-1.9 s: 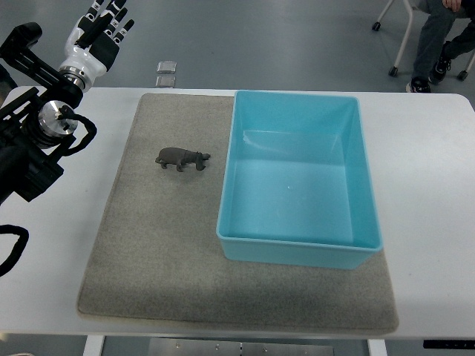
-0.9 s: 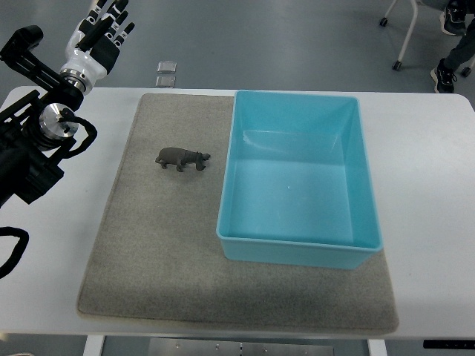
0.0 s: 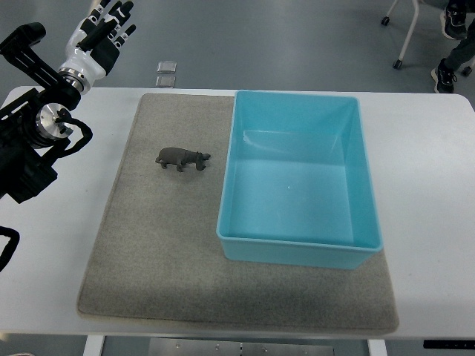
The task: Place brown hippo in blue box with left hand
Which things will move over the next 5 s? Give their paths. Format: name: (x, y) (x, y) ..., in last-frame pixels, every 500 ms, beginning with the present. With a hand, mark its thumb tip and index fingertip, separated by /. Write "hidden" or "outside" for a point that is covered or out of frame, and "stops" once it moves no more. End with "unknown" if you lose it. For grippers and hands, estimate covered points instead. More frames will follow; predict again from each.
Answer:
brown toy hippo: (182, 158) (182, 158) (182, 158) (182, 158) (182, 158) (182, 158) (183, 158) (185, 159) (188, 154) (192, 137) (196, 119)
black and white robot hand: (131, 4)/(109, 0) (191, 48)/(176, 13) (202, 125)/(215, 74) (179, 146)/(209, 103) (165, 162)/(205, 123) (169, 169)/(208, 132) (173, 173)/(207, 140) (177, 170)/(199, 149) (179, 163)/(195, 150) (182, 146)/(199, 131) (186, 128)/(203, 112)

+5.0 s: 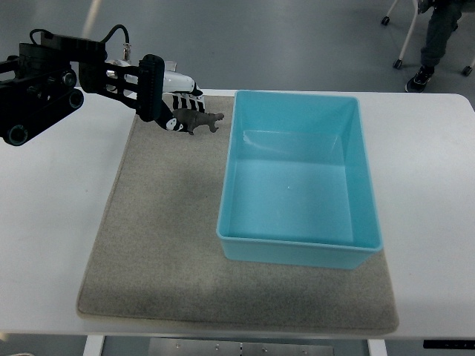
brown toy hippo: (196, 120) (210, 78) (254, 86) (277, 106) (291, 129) (288, 148) (281, 172) (276, 185) stops
black and white robot hand: (186, 130)/(203, 113) (199, 90)/(216, 71) (241, 98)/(262, 78) (263, 117)/(284, 99) (277, 140)/(298, 123) (274, 158)/(296, 142) (268, 172)/(304, 144) (266, 174)/(313, 134) (261, 149)/(304, 102) (239, 108)/(265, 50) (212, 62)/(212, 12)

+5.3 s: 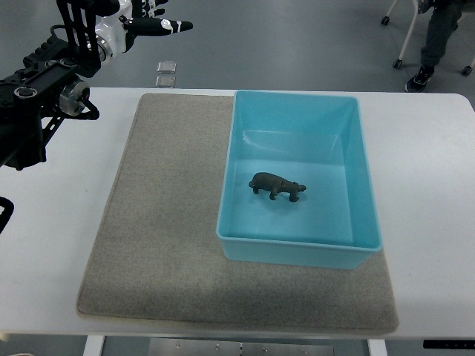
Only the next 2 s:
black and white robot hand: (191, 26)/(162, 0) (166, 8)/(141, 0) (169, 18)/(154, 2) (171, 21)/(157, 6) (170, 30)/(155, 16)

